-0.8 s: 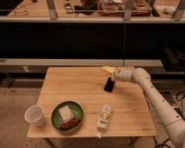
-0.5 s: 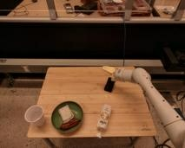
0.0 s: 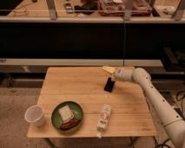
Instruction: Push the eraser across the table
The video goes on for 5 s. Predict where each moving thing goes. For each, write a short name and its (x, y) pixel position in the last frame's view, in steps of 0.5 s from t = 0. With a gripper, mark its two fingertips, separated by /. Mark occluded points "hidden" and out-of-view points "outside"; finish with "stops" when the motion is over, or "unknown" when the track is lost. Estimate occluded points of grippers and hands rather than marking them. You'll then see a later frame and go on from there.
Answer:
robot's right gripper: (110, 78)/(102, 69) (110, 78)/(102, 69) (110, 78)/(102, 69) (110, 78)/(102, 69) (113, 77)/(103, 68) (120, 67)/(112, 62) (132, 60)/(124, 56) (134, 61)/(126, 56) (128, 69)/(120, 65) (127, 74)/(116, 67) (130, 85)/(123, 82)

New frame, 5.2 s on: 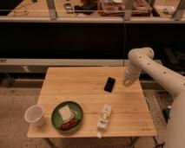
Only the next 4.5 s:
black eraser: (110, 85) (110, 85) (110, 85) (110, 85) (109, 85) (105, 85) (98, 88) (88, 91) (78, 96) (67, 100)
green bowl with food: (67, 117) (67, 117) (67, 117) (67, 117) (67, 117) (67, 117) (67, 117) (67, 117) (67, 117) (65, 121)
robot's right gripper: (126, 86)/(123, 85) (121, 85)/(120, 84) (119, 82)/(119, 82) (118, 84)/(117, 83) (114, 84)/(114, 84) (110, 85)/(109, 84) (103, 87)/(102, 86) (93, 90)/(92, 89) (84, 94)/(83, 94) (72, 100)/(71, 99)

